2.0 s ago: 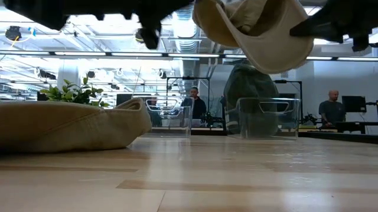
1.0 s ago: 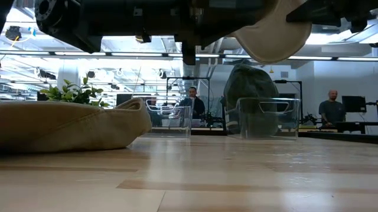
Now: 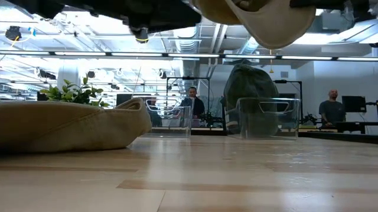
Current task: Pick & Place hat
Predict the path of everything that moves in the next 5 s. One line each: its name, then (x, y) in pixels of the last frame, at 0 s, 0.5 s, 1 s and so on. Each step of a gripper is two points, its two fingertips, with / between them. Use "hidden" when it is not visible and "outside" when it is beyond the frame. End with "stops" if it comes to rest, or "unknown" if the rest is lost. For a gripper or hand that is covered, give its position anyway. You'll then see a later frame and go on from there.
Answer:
beige baseball cap: (256, 7) (233, 11) (225, 16) (224, 13) (227, 8) (226, 7) (224, 7) (217, 13) (209, 16) (208, 26) (209, 27)
robot's left gripper: (196, 21)/(199, 18) (204, 42)/(207, 35) (209, 35)/(212, 28) (209, 35)/(212, 27) (208, 35)/(212, 28) (207, 38)/(211, 31) (211, 37)/(212, 35) (203, 40)/(203, 39) (189, 46)/(189, 45) (188, 57)/(188, 57) (187, 60)/(187, 60)
robot's right gripper: (291, 4)/(291, 4) (263, 16)/(263, 16) (254, 19)/(254, 19) (250, 7)/(250, 7) (255, 4)/(255, 4) (256, 4)/(256, 4) (249, 7)/(250, 7) outside outside outside outside

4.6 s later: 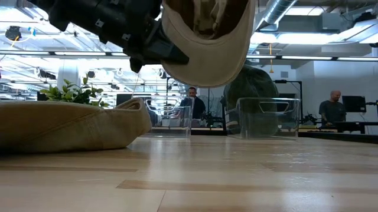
robot's left gripper: (186, 61)/(186, 60) (187, 62)/(187, 61) (190, 58)/(190, 57) (191, 55)/(191, 55) (188, 64)/(188, 63) stops
robot's right gripper: outside outside/(259, 2) outside outside (198, 18)/(199, 16) outside (202, 17)/(202, 17) (206, 20)/(206, 20) outside (211, 0)/(211, 0) (200, 2)/outside

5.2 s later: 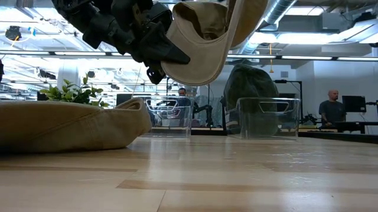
beige baseball cap: (213, 31) (214, 44) (202, 28) (125, 8) (80, 5) (80, 5) hidden hidden hidden hidden hidden
robot's left gripper: (187, 63)/(187, 62) (191, 72)/(191, 71) (192, 62)/(191, 61) (116, 4)/(114, 2) outside outside outside outside outside outside outside

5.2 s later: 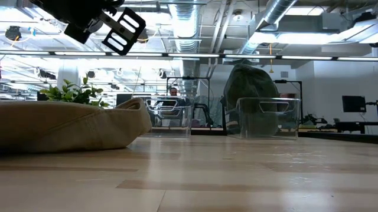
beige baseball cap: hidden hidden hidden hidden (68, 7) (203, 27) (225, 26) (189, 38) (181, 45) (187, 50) (189, 51)
robot's left gripper: outside outside outside outside outside (128, 15)/outside outside outside outside outside outside

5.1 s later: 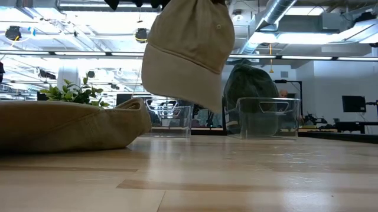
beige baseball cap: (189, 51) (185, 53) (190, 54) (187, 52) (182, 49) (168, 34) (164, 61) (169, 83) (170, 97) (171, 98) (170, 100)
robot's left gripper: outside (203, 8)/outside (201, 3)/(201, 2) outside (186, 7)/(186, 6) outside (163, 32)/(163, 31) (169, 54)/(169, 54) (173, 70)/(173, 70) (175, 70)/(174, 70) (175, 73)/(174, 73)

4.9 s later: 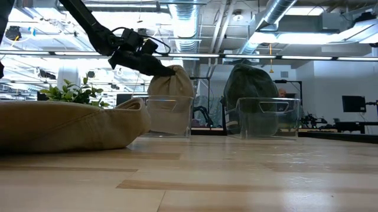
robot's left gripper: (175, 72)/(174, 73) (175, 73)/(174, 74) (174, 74)/(174, 75) (171, 79)/(171, 79) (164, 74)/(165, 74) (162, 66)/(163, 66) (158, 33)/(157, 29) (120, 73)/(117, 66) (66, 55)/(57, 38) (47, 62)/(46, 49) outside
robot's right gripper: outside outside outside outside outside outside outside outside/(235, 13) outside/(246, 1) outside/(239, 12) outside/(234, 1)

